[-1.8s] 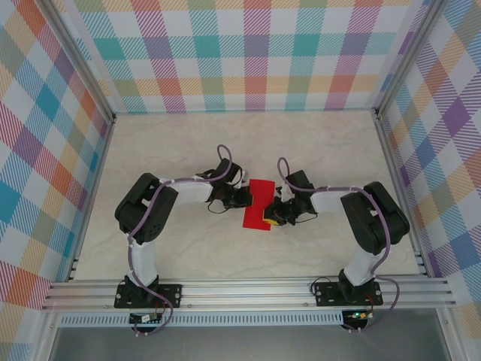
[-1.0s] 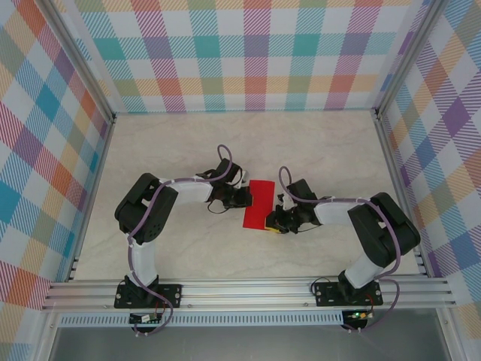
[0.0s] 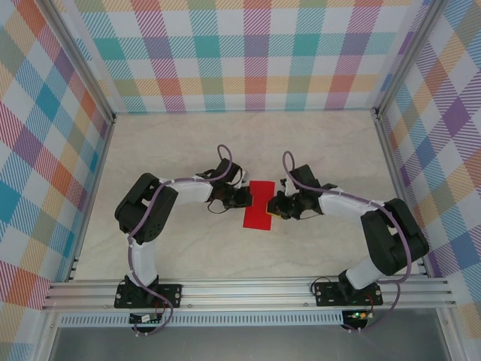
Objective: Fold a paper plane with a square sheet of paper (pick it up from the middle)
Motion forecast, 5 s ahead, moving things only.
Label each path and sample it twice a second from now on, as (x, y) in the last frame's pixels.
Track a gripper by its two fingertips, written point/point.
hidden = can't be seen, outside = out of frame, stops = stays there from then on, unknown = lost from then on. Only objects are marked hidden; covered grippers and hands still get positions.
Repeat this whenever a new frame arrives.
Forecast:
robot's left gripper: (251, 205)/(251, 205) (251, 205)/(251, 205) (251, 205)/(251, 205) (251, 205)/(251, 205) (245, 203)/(252, 201) (236, 206)/(245, 202) (237, 207)/(246, 203) stops
robot's right gripper: (267, 212)/(269, 213) (268, 189)/(269, 189) (267, 181)/(269, 182) (269, 184)/(270, 185) (270, 184)/(274, 186) (266, 207)/(272, 211) stops

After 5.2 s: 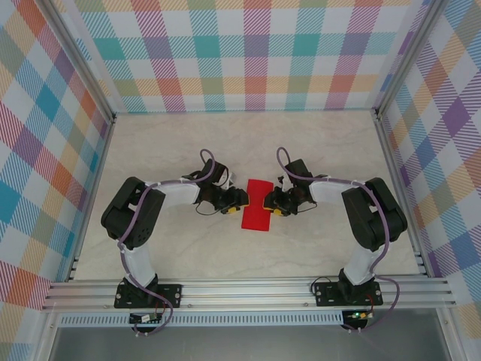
robot's left gripper: (240, 208)/(249, 204) (243, 208)/(252, 204) (247, 207)/(255, 203) (250, 204)/(257, 200) (251, 204)/(258, 200) (253, 203)/(254, 202) (253, 203)/(254, 202) (253, 203)/(253, 203) (253, 204)/(253, 203) (252, 205)/(252, 204) (238, 196)/(247, 192)
robot's right gripper: (264, 208)/(270, 211) (264, 208)/(270, 211) (264, 208)/(270, 211) (264, 208)/(270, 211) (264, 208)/(270, 211) (265, 198)/(277, 202) (247, 227)/(262, 221) (244, 225)/(256, 219) (250, 222)/(256, 218) (252, 220)/(254, 219) (259, 213)/(259, 213)

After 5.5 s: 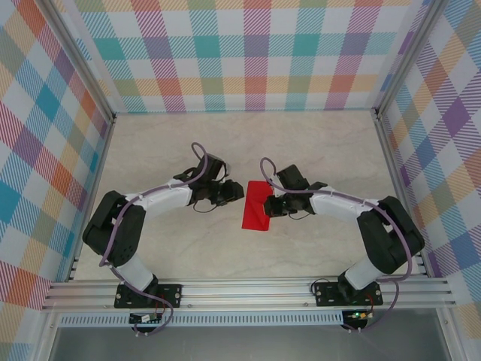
robot's left gripper: (238, 198)/(243, 196) (245, 202)/(249, 200) (248, 204)/(252, 202) (249, 205)/(253, 203) (250, 205)/(253, 204) (255, 204)/(257, 203) (258, 206)/(260, 205) stops

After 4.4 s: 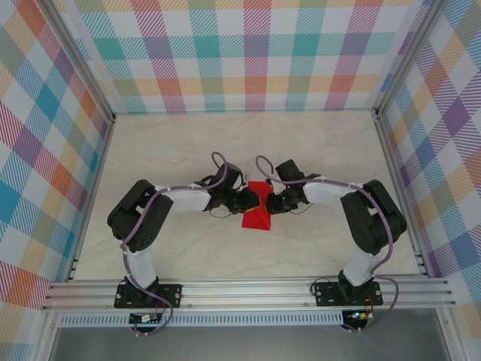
robot's right gripper: (268, 210)/(269, 209) (267, 207)/(268, 207) (268, 211)/(269, 210) (268, 211)/(269, 211) (268, 211)/(269, 211) (267, 211)/(269, 211) (266, 205)/(273, 204) (261, 212)/(263, 212) (261, 218)/(262, 219) (261, 222)/(263, 222) (264, 222)/(266, 223)

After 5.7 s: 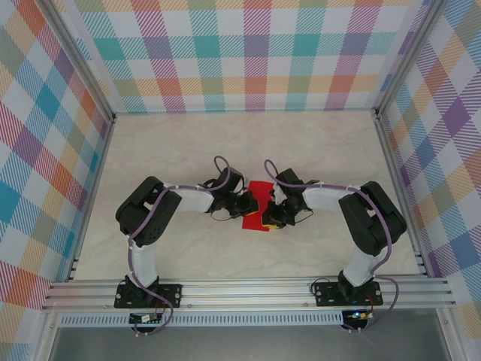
robot's left gripper: (258, 211)/(259, 211) (258, 211)/(259, 211) (258, 211)/(259, 211) (258, 211)/(258, 211) (258, 211)/(259, 211) (258, 209)/(260, 208) (262, 212)/(262, 212) (259, 211)/(259, 211) (253, 206)/(254, 206) (247, 202)/(247, 201) (240, 192)/(242, 192)

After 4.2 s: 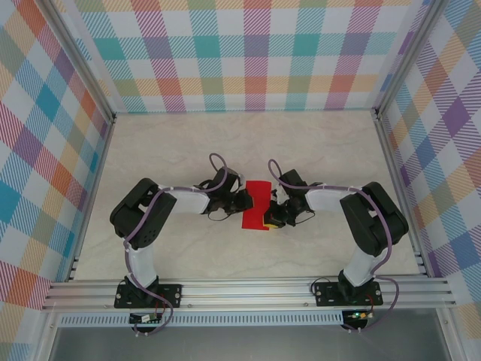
robot's left gripper: (251, 205)/(251, 204) (243, 199)/(244, 199) (248, 196)/(249, 196) (252, 207)/(253, 207) stops
robot's right gripper: (265, 225)/(265, 225) (265, 225)/(265, 225) (264, 225)/(265, 225) (265, 224)/(266, 224) (255, 214)/(257, 215) (255, 217)/(257, 218) (260, 223)/(262, 224) (266, 228)/(268, 230) (269, 214)/(276, 218) (265, 207)/(273, 211) (263, 205)/(269, 208)

